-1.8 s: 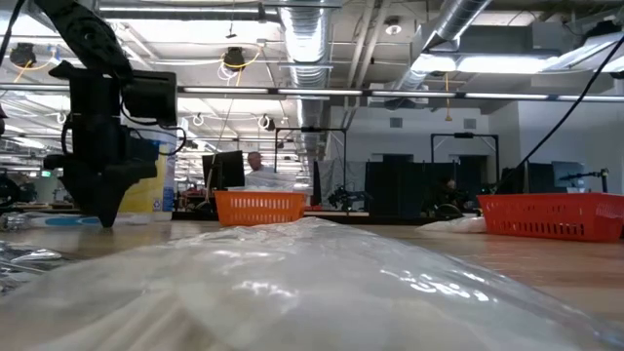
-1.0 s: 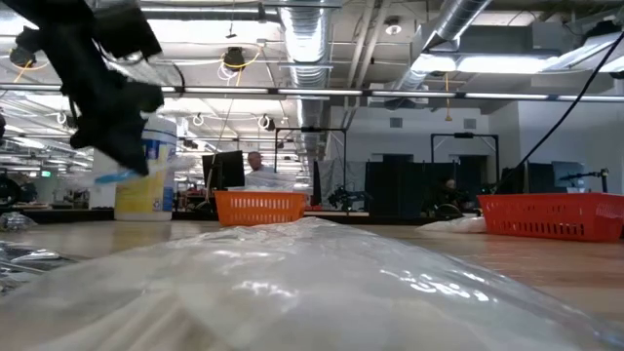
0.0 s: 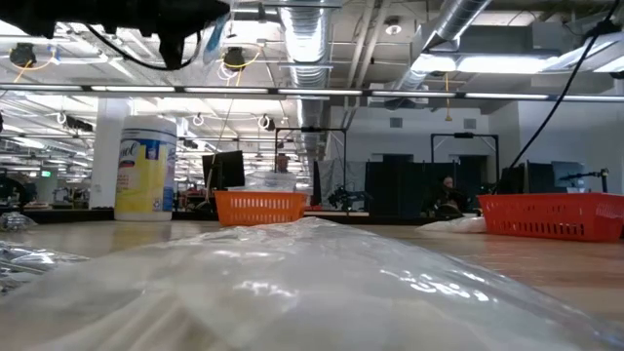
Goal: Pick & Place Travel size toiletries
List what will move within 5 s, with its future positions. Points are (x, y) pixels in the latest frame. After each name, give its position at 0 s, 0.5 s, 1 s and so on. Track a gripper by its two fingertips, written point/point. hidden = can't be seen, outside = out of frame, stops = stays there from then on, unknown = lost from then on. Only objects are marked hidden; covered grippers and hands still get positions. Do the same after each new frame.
blue and white toothbrush in clear wrapper: (216, 24) (213, 11) (210, 4) (212, 3) (217, 3) (222, 3) (232, 12) (257, 42) (282, 75) (306, 107) (316, 109)
robot's left gripper: (229, 12)/(229, 11) outside outside outside outside outside outside outside outside (259, 33)/(256, 22) (290, 73)/(288, 73)
robot's right gripper: outside outside outside outside outside outside (232, 23)/(232, 24) (275, 79)/(275, 80) (313, 117)/(313, 118) (335, 133)/(335, 133) (351, 133)/(351, 133)

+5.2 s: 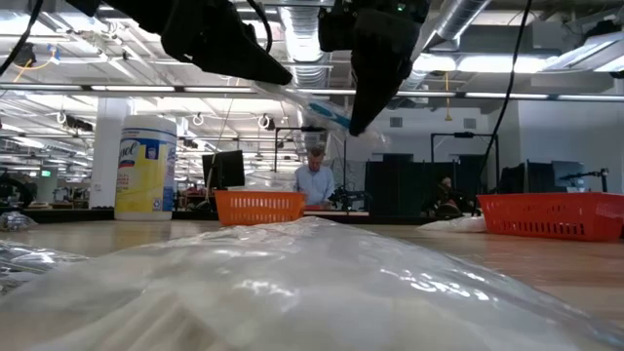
blue and white toothbrush in clear wrapper: (320, 110) (312, 98) (305, 92) (274, 40) hidden hidden hidden hidden hidden hidden hidden
robot's left gripper: (291, 79)/(289, 80) (293, 70)/(291, 71) (296, 39)/(292, 36) outside outside outside outside outside outside outside outside
robot's right gripper: (353, 133)/(353, 134) (346, 123)/(346, 123) (343, 120)/(343, 120) (306, 79)/(306, 79) (278, 7)/(278, 8) outside outside outside outside outside outside

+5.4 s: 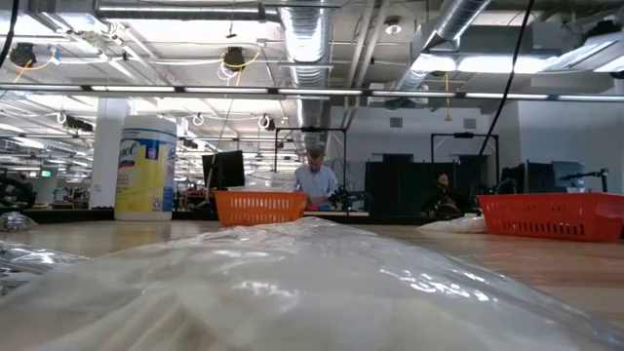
robot's left gripper: outside outside outside outside outside outside outside outside (20, 83)/(6, 62) outside outside

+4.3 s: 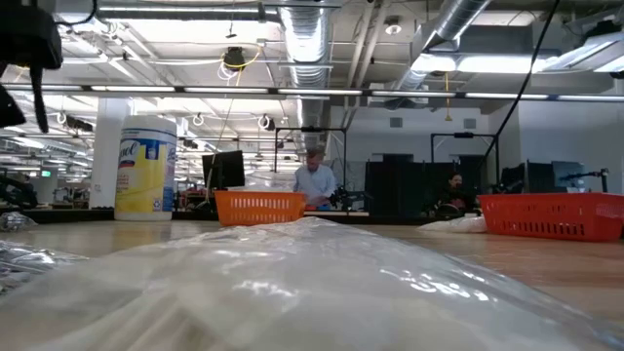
robot's left gripper: outside outside (16, 180)/(15, 180) outside (77, 165)/(77, 165) (97, 176)/(97, 176) (75, 190)/(75, 190) (82, 191)/(82, 191) (41, 153)/(41, 153) (6, 172)/(6, 172) outside

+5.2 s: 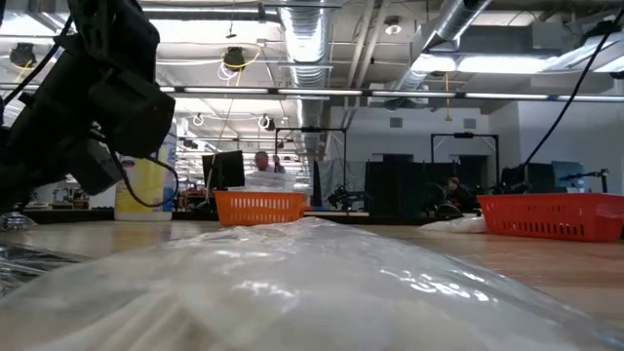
small toiletry in clear plastic packet: (14, 222) (78, 223) (142, 224) (185, 224) (185, 224) (184, 225) (177, 226) hidden hidden hidden hidden
robot's left gripper: outside (119, 214)/(119, 214) (186, 136)/(186, 136) (192, 194)/(190, 200) (185, 225)/(179, 238) (183, 235)/(181, 238) (204, 220)/(204, 220) (270, 47)/(270, 43) outside outside outside

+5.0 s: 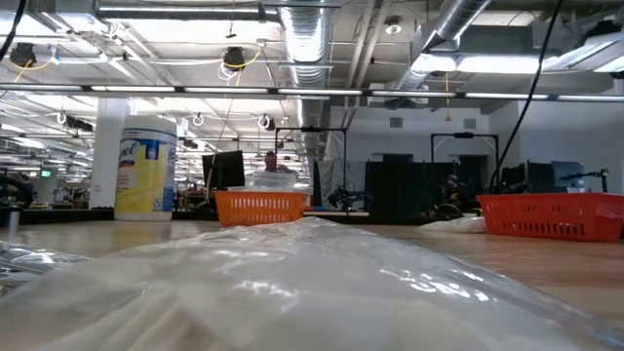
robot's right gripper: outside outside outside outside outside outside outside outside outside outside (490, 33)/(497, 48)

